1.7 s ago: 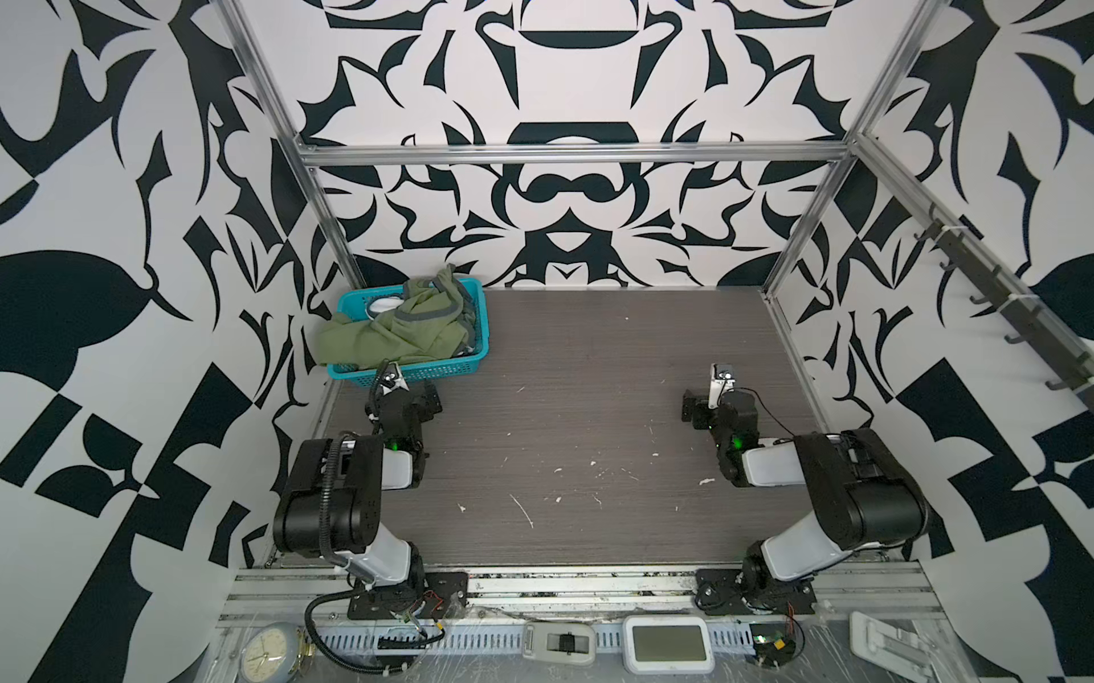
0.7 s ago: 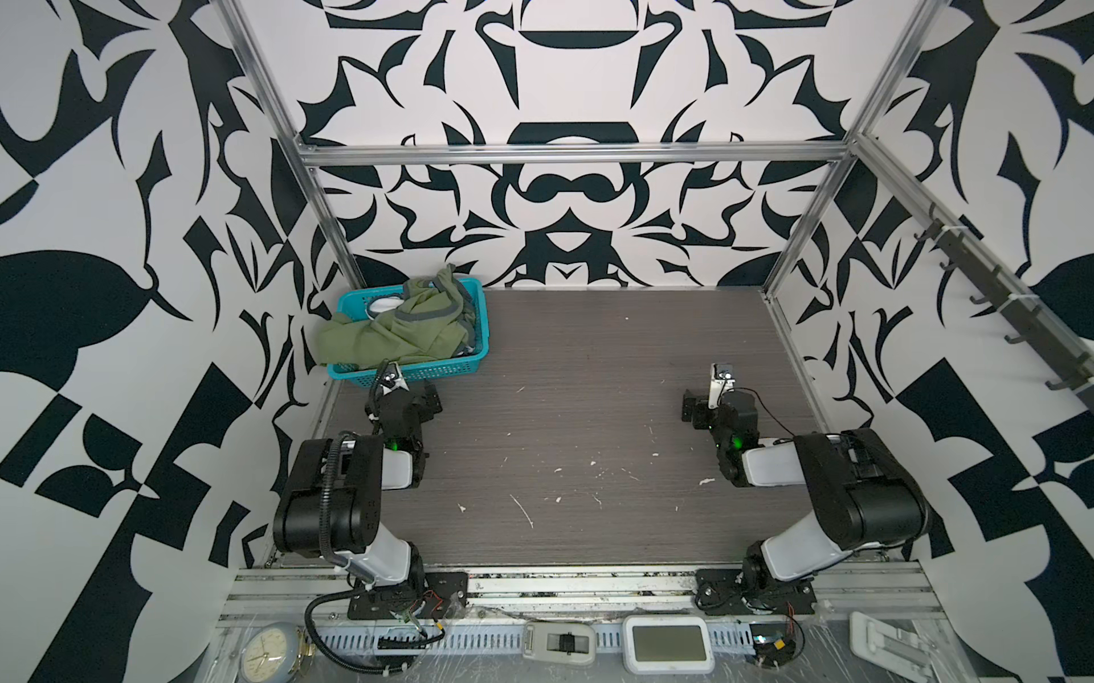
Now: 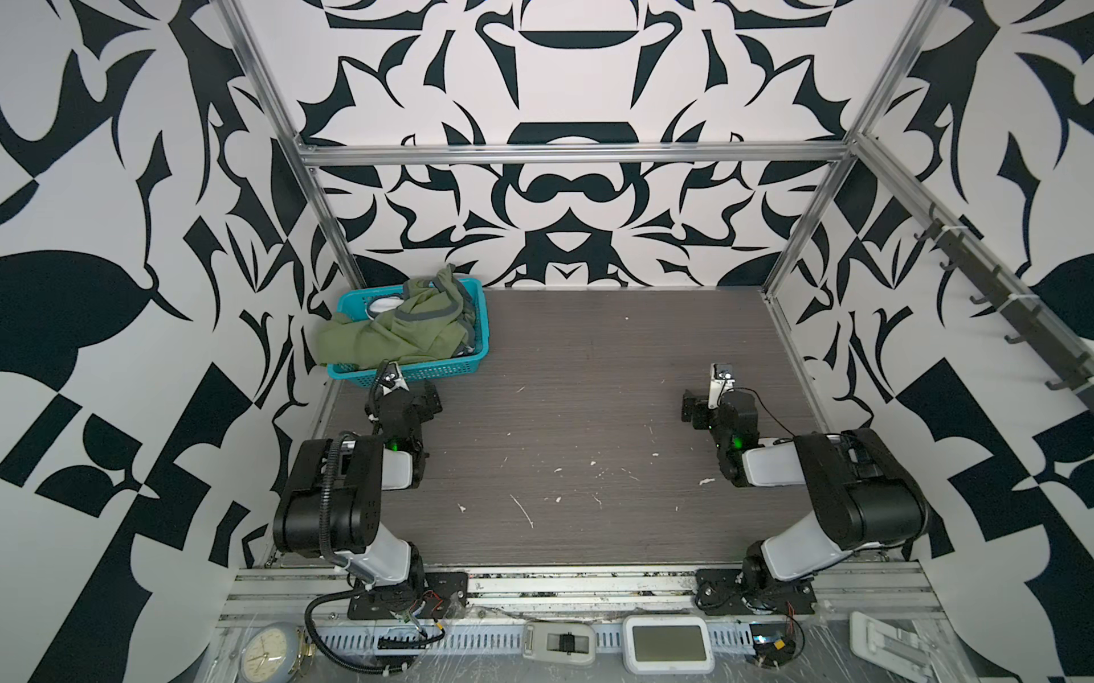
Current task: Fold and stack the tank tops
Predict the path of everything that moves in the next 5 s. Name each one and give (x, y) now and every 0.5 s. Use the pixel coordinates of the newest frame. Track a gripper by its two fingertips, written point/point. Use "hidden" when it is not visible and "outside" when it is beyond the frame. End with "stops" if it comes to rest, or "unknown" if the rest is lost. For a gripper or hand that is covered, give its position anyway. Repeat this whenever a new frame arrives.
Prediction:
robot's left gripper: (384, 393)/(426, 380) (373, 367)/(415, 341) (410, 368)/(450, 343) (424, 338)/(458, 322) (409, 340)/(419, 335) (400, 336)/(411, 330) (406, 333)/(409, 331) (400, 297)/(402, 296) (413, 319)/(435, 310) (425, 332)/(450, 326) (431, 326)/(436, 325)
robot's right gripper: (687, 392)/(730, 392) (693, 364)/(738, 365) (697, 386)/(735, 397) (677, 408)/(712, 415) (674, 412)/(708, 420) (670, 416)/(705, 424) stops

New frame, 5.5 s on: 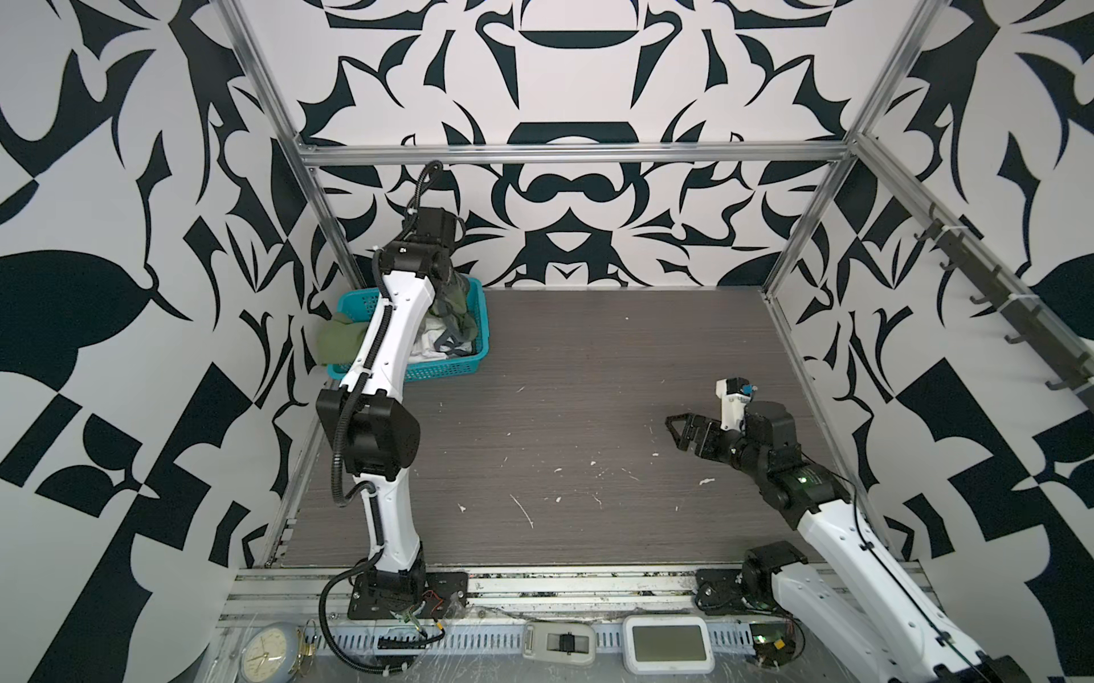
green tank top: (402, 318) (394, 285) (424, 284) (513, 316) (571, 359) (629, 401) (640, 411) (631, 410) (611, 411) (589, 414) (586, 436)
robot's left gripper: (423, 284)/(424, 284) (366, 195)/(367, 195) (392, 151)/(392, 151) (575, 187)/(576, 187) (591, 377)/(624, 380) (586, 449)/(615, 453) (593, 451)/(595, 452) (553, 432)/(554, 432) (527, 420)/(527, 420) (417, 325)/(417, 325) (433, 456)/(434, 456)
robot's right gripper: (667, 421)/(701, 430) (667, 423)/(701, 432) (665, 421)/(699, 431) (672, 422)/(708, 434) (691, 420)/(729, 434) (678, 429)/(713, 442) (674, 436)/(707, 448) (670, 422)/(692, 429) (684, 432)/(684, 432) (772, 331)/(773, 332) (717, 446)/(748, 456)

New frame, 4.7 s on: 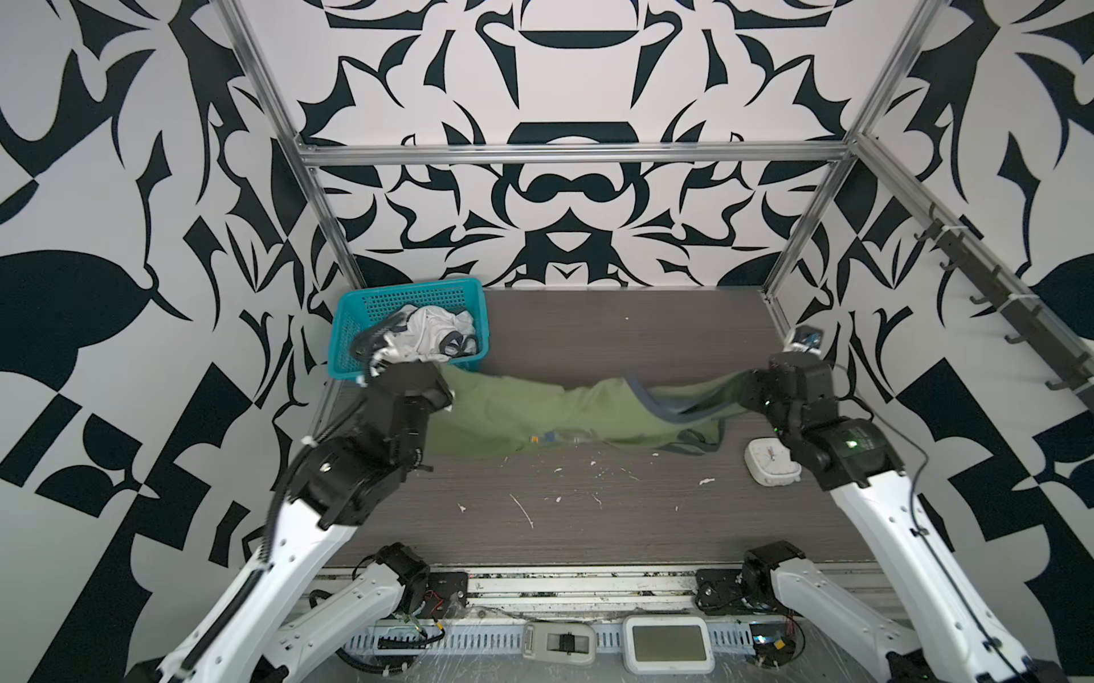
green tank top: (581, 415) (590, 451) (590, 451) (571, 446) (546, 436) (537, 427) (566, 421) (589, 399) (578, 287) (589, 380) (583, 393)
robot's left gripper: (425, 366)/(425, 366) (432, 451)/(432, 451) (435, 450)/(435, 450) (419, 411)/(420, 411) (404, 376)/(404, 376) (406, 361)/(407, 361) (436, 388)/(436, 388) (471, 338)/(472, 337) (453, 205)/(454, 205) (442, 406)/(443, 405) (436, 420)/(436, 420)
robot's right gripper: (758, 378)/(759, 379) (695, 420)/(725, 429) (610, 445)/(634, 449) (607, 455)/(616, 456) (580, 446)/(582, 446) (569, 433)/(570, 433) (627, 432)/(628, 432) (678, 364)/(680, 364) (698, 242)/(700, 243) (631, 447)/(651, 446) (700, 426)/(720, 434)

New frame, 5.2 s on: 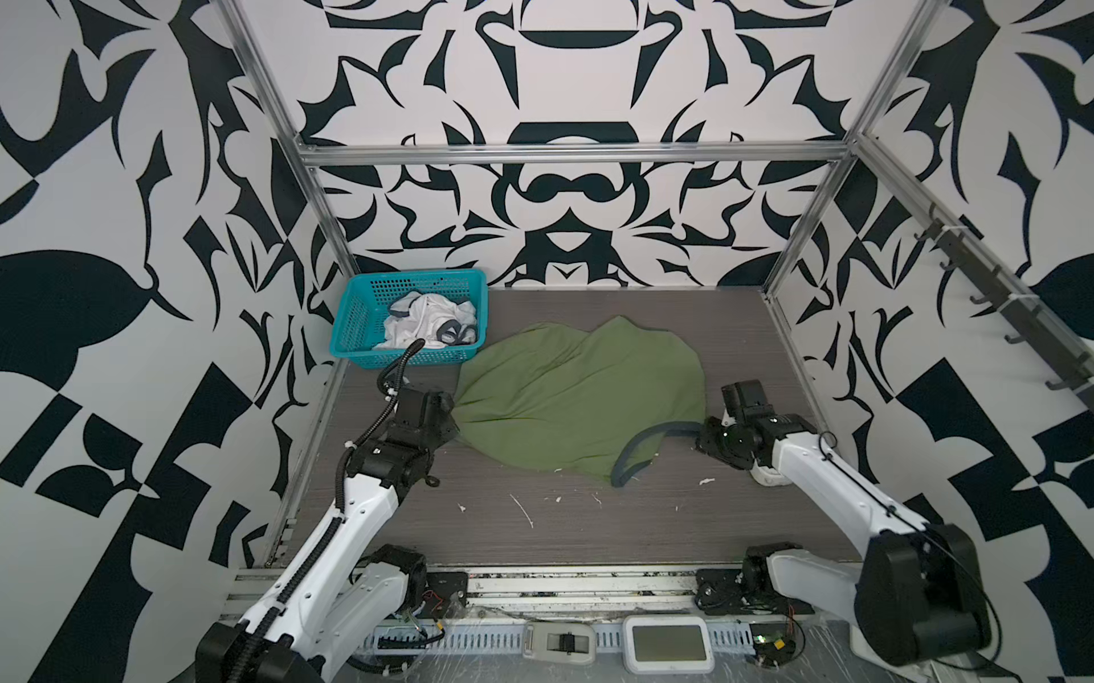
green tank top: (581, 398) (581, 398) (578, 395) (577, 394) (578, 394) (579, 394) (583, 398) (592, 393) (603, 318) (600, 353) (589, 400)
robot's left gripper: (435, 420)/(436, 419) (436, 420)/(436, 420) (434, 420)/(434, 420) (433, 425)/(434, 424) (434, 425)/(434, 424) (433, 428)/(434, 427) (431, 427)/(432, 426) (439, 398)/(440, 397) (452, 210)/(452, 210) (458, 362)/(458, 362) (457, 428)/(458, 428)
robot's right gripper: (696, 442)/(717, 452) (688, 431)/(706, 440) (666, 379)/(684, 386) (669, 405)/(693, 412) (674, 420)/(693, 427) (680, 412)/(681, 413) (733, 403)/(734, 403) (745, 395)/(747, 395) (787, 226)/(789, 226) (753, 384)/(754, 384) (722, 414)/(758, 428)

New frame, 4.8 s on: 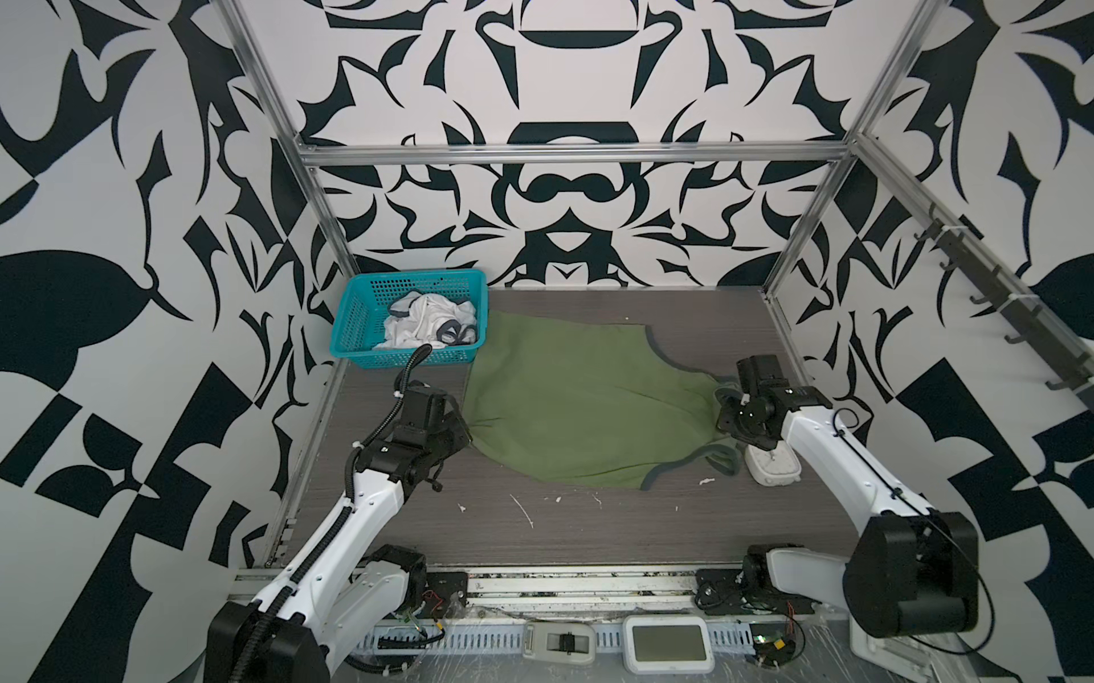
green tank top: (590, 400) (588, 400) (588, 401) (588, 412) (583, 432) (581, 437) (580, 437) (555, 452) (544, 466) stops
robot's left gripper: (459, 430)/(460, 430) (451, 429)/(451, 429) (449, 445)/(449, 445) (445, 451)/(445, 451) (432, 489)/(448, 472) (486, 439)/(518, 422) (512, 454)/(549, 439) (458, 476)/(493, 449) (447, 484)/(482, 456) stops
robot's right gripper: (722, 424)/(749, 435) (663, 450)/(692, 455) (635, 485)/(655, 490) (649, 490)/(651, 490) (657, 527)/(679, 530) (671, 460)/(701, 466) (676, 456)/(712, 465) (692, 431)/(724, 444) (695, 427)/(715, 439) (707, 431)/(708, 432) (700, 402)/(725, 413)

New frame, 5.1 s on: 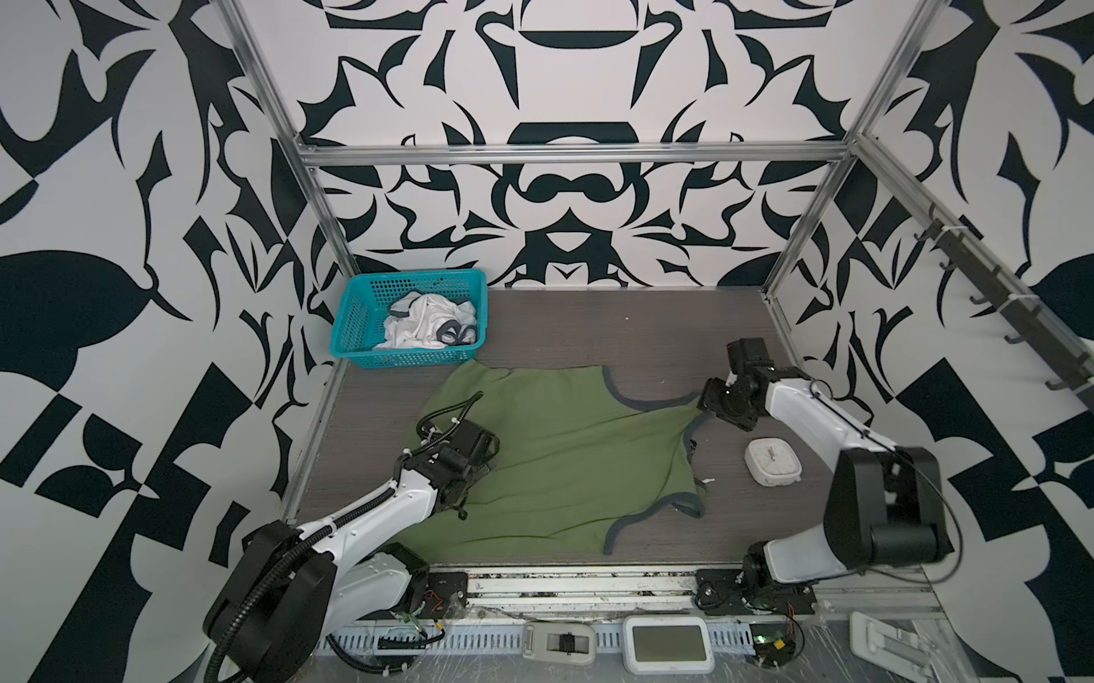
robot's right gripper: (700, 405)/(728, 418) (694, 489)/(715, 500) (683, 500)/(703, 510) (690, 500)/(698, 503) (704, 488)/(715, 492) (696, 472)/(717, 481) (670, 477)/(705, 499) (698, 470)/(734, 502) (683, 441)/(713, 461) (666, 437)/(699, 456) (689, 431)/(724, 453)

